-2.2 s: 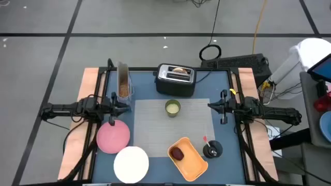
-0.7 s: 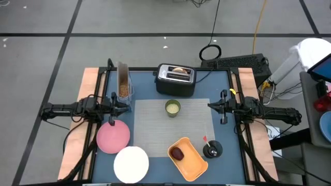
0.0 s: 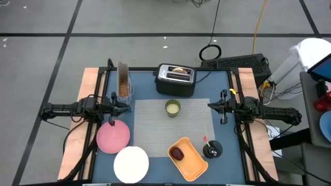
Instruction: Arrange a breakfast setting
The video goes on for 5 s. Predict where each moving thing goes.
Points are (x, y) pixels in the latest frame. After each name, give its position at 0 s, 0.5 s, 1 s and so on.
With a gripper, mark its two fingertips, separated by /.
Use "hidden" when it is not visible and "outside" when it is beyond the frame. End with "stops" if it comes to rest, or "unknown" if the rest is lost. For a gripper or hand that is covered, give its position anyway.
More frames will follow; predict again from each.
robot's left gripper: (130, 107)/(129, 110) (130, 107)/(129, 110) (130, 107)/(129, 110) (129, 109)/(129, 112) (129, 106)/(128, 113) (129, 106)/(128, 113) (127, 108)/(126, 115) (121, 109)/(119, 115) (119, 112)/(113, 117) (124, 127)/(117, 132) (132, 133)/(126, 139)

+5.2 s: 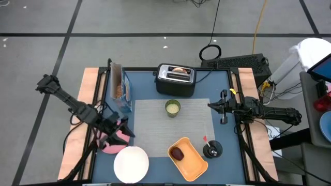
white bowl: (131, 164) (131, 164) (131, 164) (131, 165) (132, 166) (133, 167) (136, 164) (142, 155) (147, 146) (152, 136) (154, 131)
robot's left gripper: (136, 139)/(130, 147) (142, 149)/(140, 159) (140, 144)/(140, 154) (141, 144)/(140, 153) (141, 145)/(140, 154) (141, 147)/(140, 151) (140, 150)/(140, 151) (143, 144)/(143, 145) (148, 132)/(148, 133) (150, 119)/(151, 120) (151, 116)/(151, 117)

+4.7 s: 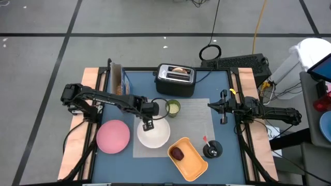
robot's left gripper: (151, 116)/(151, 117) (151, 116)/(152, 117) (151, 115)/(152, 117) (151, 113)/(152, 115) (150, 108)/(153, 115) (154, 104)/(157, 111) (141, 100)/(145, 107) (135, 95)/(140, 101) (126, 83)/(132, 88) (120, 87)/(126, 92) (120, 93)/(126, 97)

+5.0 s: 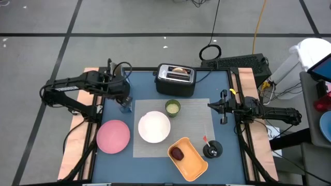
blue cereal box: (121, 88) (121, 88) (120, 89) (120, 89) (119, 89) (120, 90) (124, 91) (131, 97) (140, 105) (147, 112) (150, 114)
robot's left gripper: (120, 93)/(126, 97) (121, 95)/(125, 102) (118, 99)/(121, 106) (118, 101)/(119, 105) (119, 103)/(119, 103) (123, 99)/(123, 99) (125, 95)/(125, 95) (129, 100)/(129, 100) (136, 108)/(136, 108) (142, 113)/(142, 113) (144, 114)/(144, 114)
robot's right gripper: (207, 106)/(207, 106) (207, 106)/(207, 106) (207, 106)/(207, 106) (207, 106)/(207, 106) (207, 106)/(207, 106) (207, 106)/(207, 106) (207, 106)/(207, 106) (207, 106)/(207, 105) (209, 104)/(209, 97) (210, 108)/(208, 100) (206, 110)/(204, 103)

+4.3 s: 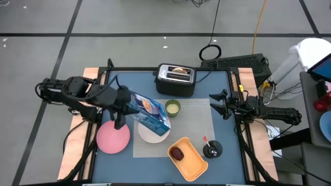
blue cereal box: (145, 111) (149, 113) (152, 116) (155, 118) (160, 116) (162, 111) (164, 109) (168, 109) stops
robot's left gripper: (140, 112)/(140, 112) (144, 114)/(144, 114) (146, 115)/(146, 115) (149, 116)/(149, 116) (154, 112)/(154, 112) (156, 105)/(156, 105) (157, 102)/(157, 102) (159, 102)/(159, 102) stops
robot's right gripper: (209, 105)/(209, 97) (207, 109)/(206, 102) (204, 111)/(202, 105) (203, 114)/(199, 107) (200, 120)/(196, 110) (195, 128)/(192, 115) (196, 126)/(194, 112) stops

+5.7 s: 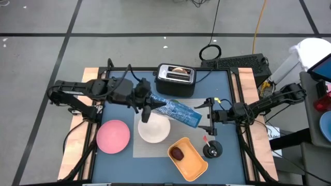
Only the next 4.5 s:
robot's left gripper: (166, 102)/(166, 102) (169, 100)/(169, 100) (170, 99)/(170, 99) (170, 99)/(170, 99) (169, 100)/(169, 100) (168, 102)/(168, 105) (158, 102)/(158, 106) (146, 105)/(146, 109) (134, 110)/(134, 114) (133, 108)/(133, 112)
robot's right gripper: (195, 125)/(194, 108) (195, 125)/(194, 108) (184, 122)/(186, 106) (179, 120)/(182, 105) (180, 118)/(181, 107) (180, 118)/(181, 107) (182, 119)/(182, 108) (186, 122)/(185, 112) (190, 124)/(189, 114) (193, 123)/(192, 113)

